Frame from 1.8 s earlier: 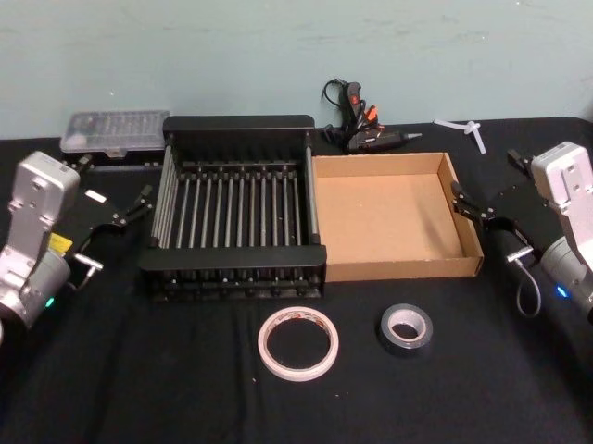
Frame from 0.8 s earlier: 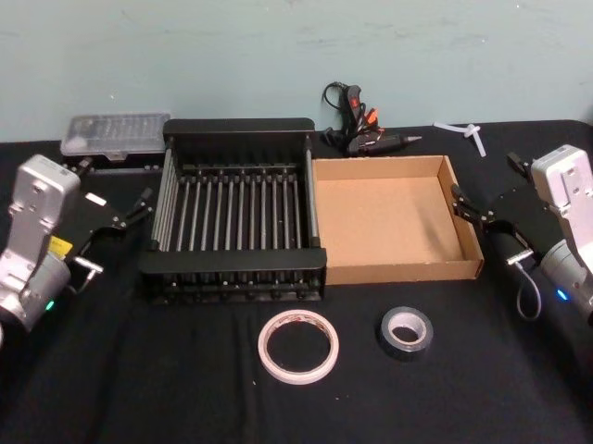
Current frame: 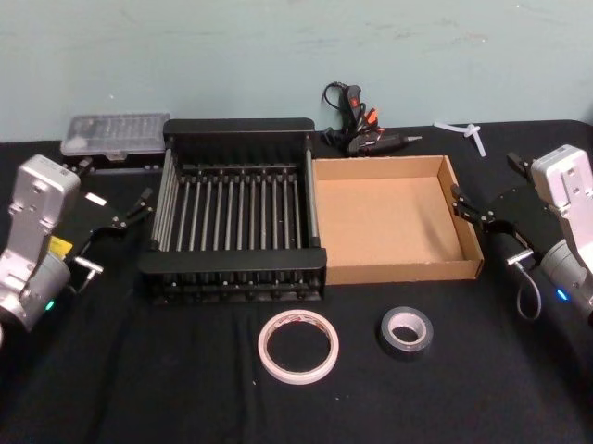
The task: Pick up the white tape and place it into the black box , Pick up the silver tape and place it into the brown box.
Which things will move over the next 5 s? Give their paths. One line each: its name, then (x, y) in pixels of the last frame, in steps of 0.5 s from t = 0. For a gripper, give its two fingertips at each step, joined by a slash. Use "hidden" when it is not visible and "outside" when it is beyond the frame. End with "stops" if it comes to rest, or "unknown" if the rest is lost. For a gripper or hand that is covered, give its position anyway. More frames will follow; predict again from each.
robot's right gripper: (456, 178)/(509, 151) (453, 181)/(506, 154) (448, 193)/(501, 168) (429, 233)/(480, 207) (409, 288)/(457, 260) (406, 310)/(452, 282) (404, 313)/(450, 285) (404, 314)/(449, 287) (407, 312)/(445, 289) (418, 305)/(435, 295) (424, 303)/(432, 299)

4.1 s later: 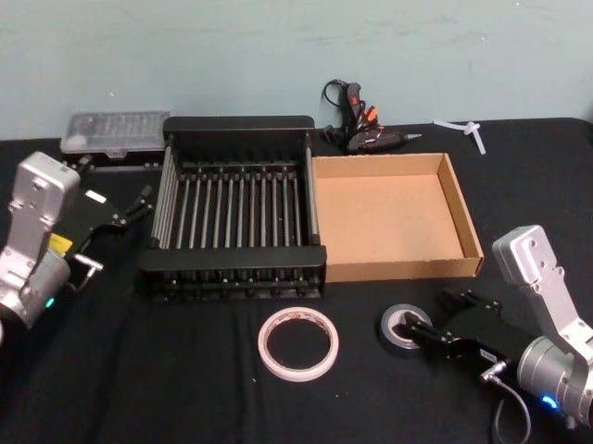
silver tape roll: (406, 331) (409, 328) (412, 325) (413, 318) (411, 270) (405, 215) (392, 191) (385, 195) (383, 207) (383, 213) (383, 215)
robot's right gripper: (408, 311)/(443, 290) (421, 304)/(433, 297) (425, 303)/(432, 299) (422, 289)/(429, 285) (421, 241)/(428, 236) (419, 183)/(426, 179) (402, 157)/(409, 154) (392, 172)/(399, 168) (393, 188)/(400, 186) (393, 190)/(400, 187) (384, 192)/(405, 184)

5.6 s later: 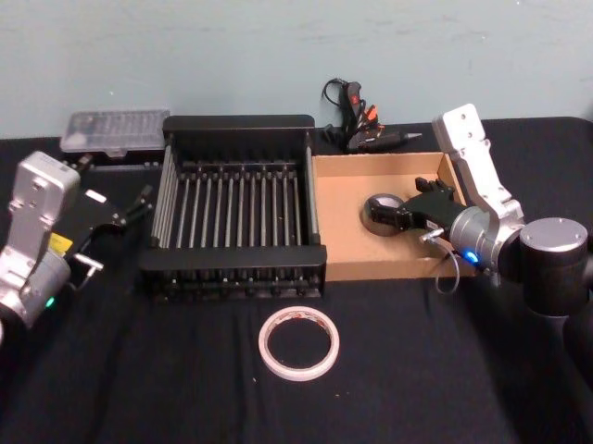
robot's right gripper: (372, 197)/(417, 179) (375, 186)/(420, 169) (378, 172)/(425, 148) (377, 213)/(422, 179) (358, 279)/(397, 241) (335, 312)/(373, 274) (319, 320)/(356, 282) (303, 321)/(340, 282) (297, 326)/(333, 287) (297, 331)/(333, 292) (297, 330)/(333, 292)

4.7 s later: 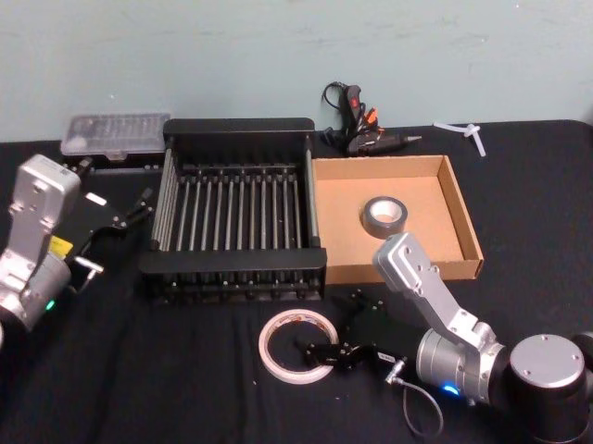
white tape roll: (298, 345) (298, 345) (298, 345) (302, 347) (303, 343) (303, 329) (302, 292) (294, 246) (278, 210) (260, 179) (252, 180)
robot's right gripper: (297, 331)/(333, 292) (299, 328)/(331, 293) (308, 318)/(323, 302) (316, 313)/(320, 309) (316, 308)/(320, 304) (314, 293)/(318, 287) (316, 254)/(320, 248) (309, 206)/(314, 201) (295, 163)/(300, 159) (280, 147)/(285, 143) (272, 151)/(277, 148)

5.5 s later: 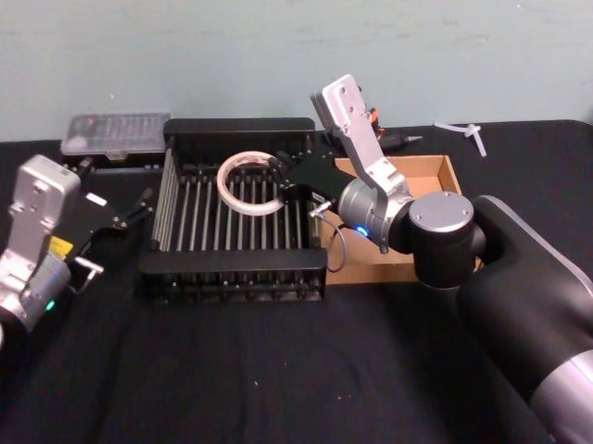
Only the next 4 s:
white tape roll: (252, 183) (256, 207) (258, 216) stops
robot's right gripper: (271, 153)/(277, 150) (261, 157)/(282, 144) (251, 162)/(292, 138) (254, 159)/(297, 134) (301, 135)/(348, 112) (378, 137)/(429, 119) (415, 155)/(469, 139) (417, 164)/(470, 149) (417, 164)/(470, 148)

